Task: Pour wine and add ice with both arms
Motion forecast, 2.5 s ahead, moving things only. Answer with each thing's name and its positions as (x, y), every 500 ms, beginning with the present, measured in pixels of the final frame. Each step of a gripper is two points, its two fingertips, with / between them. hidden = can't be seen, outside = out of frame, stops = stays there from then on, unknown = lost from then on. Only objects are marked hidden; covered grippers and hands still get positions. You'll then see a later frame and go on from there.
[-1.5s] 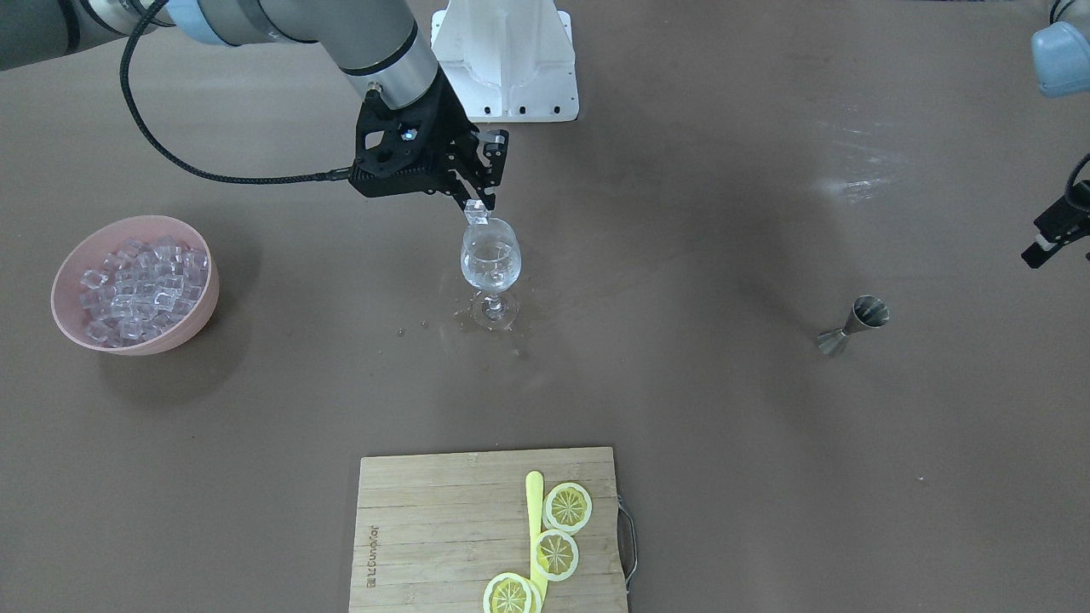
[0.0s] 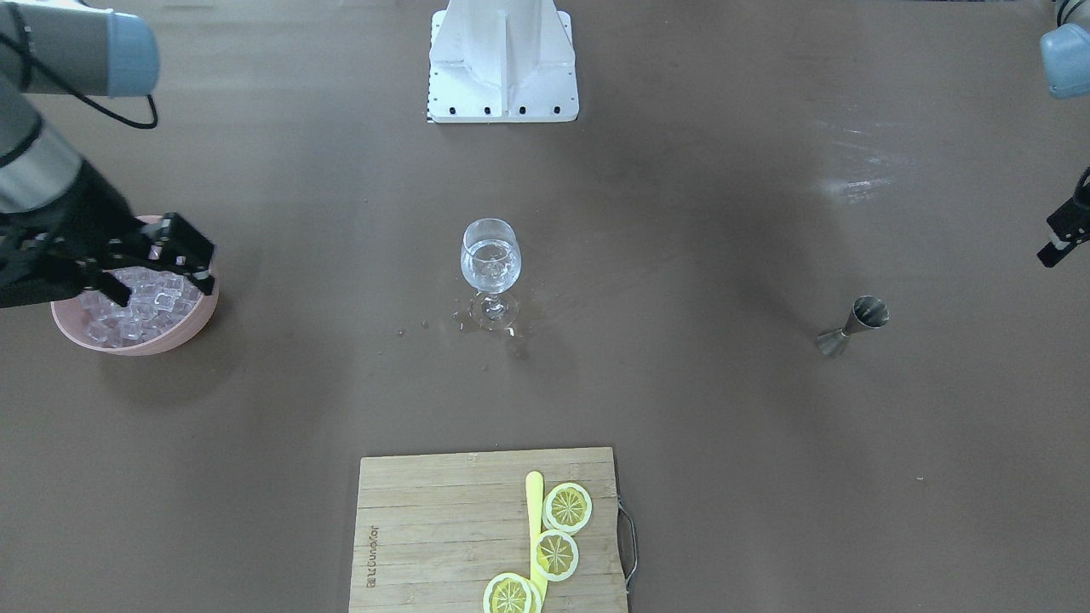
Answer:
robot's left gripper: outside/(1048, 261) outside/(1081, 250) outside outside outside/(1067, 229) outside/(1068, 235)
robot's right gripper: (207, 313)/(131, 321) outside outside outside outside outside

